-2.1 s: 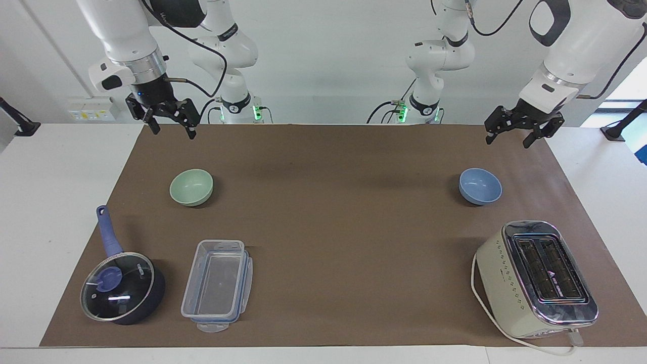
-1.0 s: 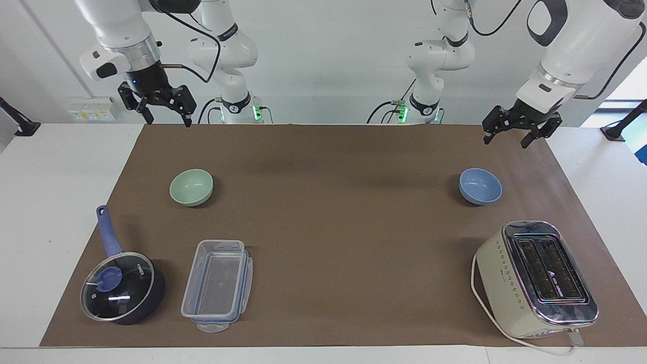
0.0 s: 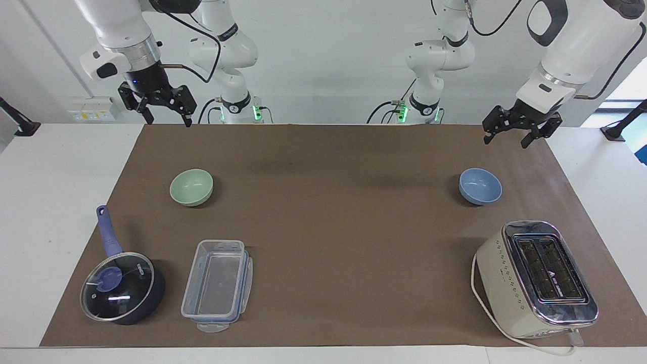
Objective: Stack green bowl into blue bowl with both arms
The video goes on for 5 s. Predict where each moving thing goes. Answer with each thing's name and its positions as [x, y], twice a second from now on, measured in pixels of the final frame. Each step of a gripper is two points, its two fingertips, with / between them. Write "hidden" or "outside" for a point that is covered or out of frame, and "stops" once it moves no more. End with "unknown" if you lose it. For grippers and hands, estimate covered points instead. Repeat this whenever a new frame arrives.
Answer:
robot's left gripper: [488, 141]/[523, 144] [488, 141]/[523, 145] [488, 141]/[523, 145] [488, 141]/[523, 144] [489, 141]/[524, 144] [489, 141]/[524, 144] [489, 141]/[524, 144] [495, 141]/[529, 145] [516, 146]/[546, 154] [520, 161]/[548, 170] [515, 177]/[540, 186]

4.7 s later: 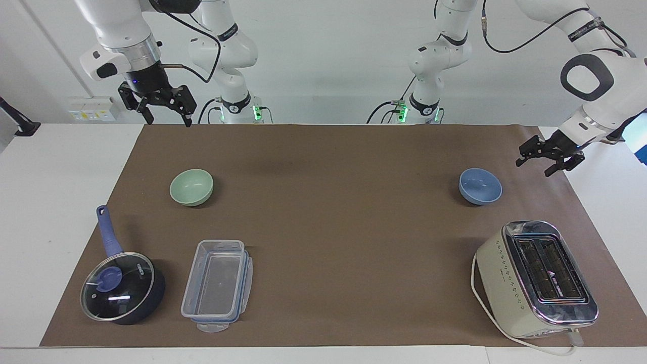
blue bowl: [480, 186] [480, 186] [480, 186] [480, 186] [482, 188] [473, 184] [450, 180] [407, 180] [364, 182] [352, 186] [352, 187]
robot's left gripper: [519, 165]/[546, 174] [511, 181]/[535, 189] [497, 189]/[516, 195] [494, 191]/[505, 194] [499, 192]/[500, 192] [497, 188]/[498, 189] [450, 186]/[451, 186] [395, 184]/[396, 184] [370, 184]/[371, 184] stops

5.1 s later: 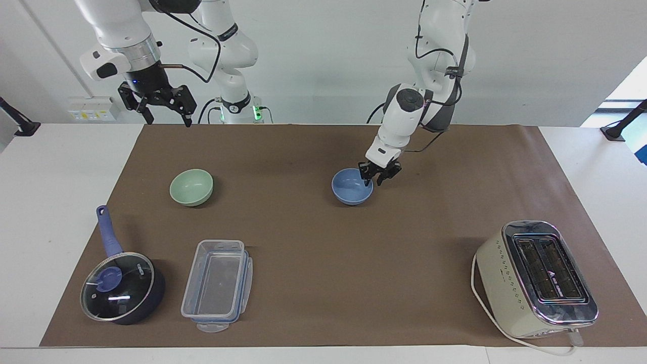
robot's left gripper: [366, 185]/[376, 185] [368, 178]/[394, 178] [428, 158]/[460, 163] [469, 146]/[503, 152] [483, 144]/[518, 150] stops
robot's right gripper: [153, 122]/[188, 125] [153, 122]/[188, 125] [153, 122]/[188, 125] [153, 122]/[188, 125] [153, 122]/[188, 125] [148, 123]/[183, 125] [137, 165]/[168, 166] [154, 188]/[182, 186] [157, 189]/[183, 188] [169, 191]/[175, 190] [169, 180]/[170, 180]

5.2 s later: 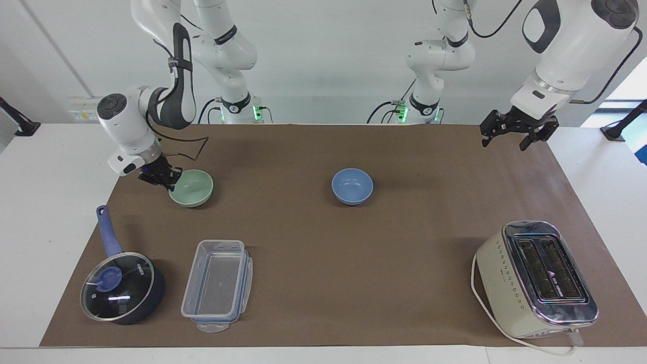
green bowl: [191, 188] [255, 167] [302, 171] [348, 174] [355, 174] [356, 177] [353, 179] stops
robot's right gripper: [180, 173]/[181, 172] [240, 169]/[241, 169] [293, 175]/[294, 175] [328, 174]/[329, 174] [334, 178]/[335, 178] [335, 179]/[336, 179] [332, 180]/[333, 180] [332, 180]/[333, 180] [333, 182]/[334, 182] [332, 182]/[334, 182] [326, 183]/[338, 182]

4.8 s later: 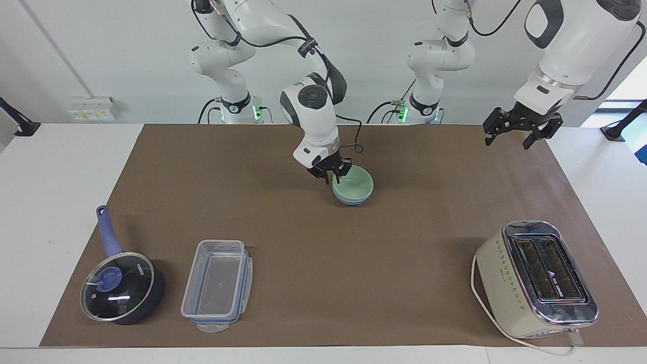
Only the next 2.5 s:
robot's right gripper: [328, 182]/[338, 182] [298, 186]/[326, 185] [244, 169]/[275, 171] [192, 137]/[225, 141] [151, 117]/[185, 120] [144, 114]/[179, 119]

